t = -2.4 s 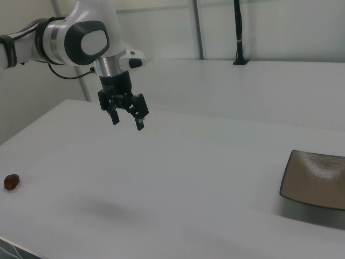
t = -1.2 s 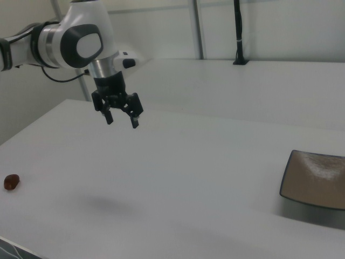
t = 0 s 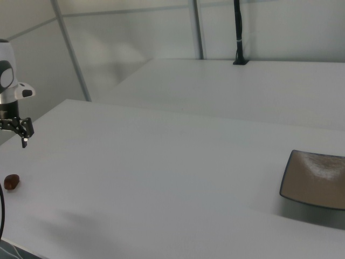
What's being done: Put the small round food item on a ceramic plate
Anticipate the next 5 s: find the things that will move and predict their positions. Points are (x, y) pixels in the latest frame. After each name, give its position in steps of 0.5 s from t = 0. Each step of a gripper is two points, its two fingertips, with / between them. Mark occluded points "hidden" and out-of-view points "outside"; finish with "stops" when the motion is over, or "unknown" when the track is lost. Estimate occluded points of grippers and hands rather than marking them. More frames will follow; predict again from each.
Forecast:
small reddish-brown round food item: (11, 182) (11, 182) (11, 182) (11, 182) (12, 182) (19, 179) (42, 169) (64, 160) (104, 149) (164, 137) (225, 125)
gripper: (24, 146)/outside (25, 157)/(0, 153) (32, 175)/(9, 174) (29, 175)/(6, 175) (21, 176)/outside (15, 179)/(6, 180) (16, 176)/(13, 176) (48, 159)/(44, 160) (106, 148)/(102, 149) (161, 137)/(157, 138) (228, 132)/(224, 132)

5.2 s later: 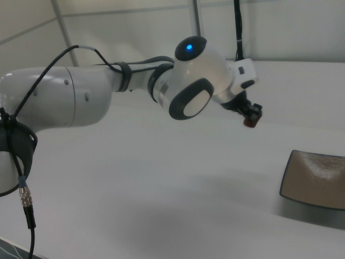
small reddish-brown round food item: (252, 119) (301, 147) (322, 166) (337, 184) stops
gripper: (255, 119)/(251, 118) (300, 154)/(298, 151) (314, 164)/(307, 153) (316, 172)/(303, 153) (305, 179)/(283, 159) (272, 161)/(246, 146) (219, 142)/(192, 130) (158, 124)/(129, 116) (151, 126)/(129, 117) (154, 129)/(132, 121) (159, 129)/(136, 125)

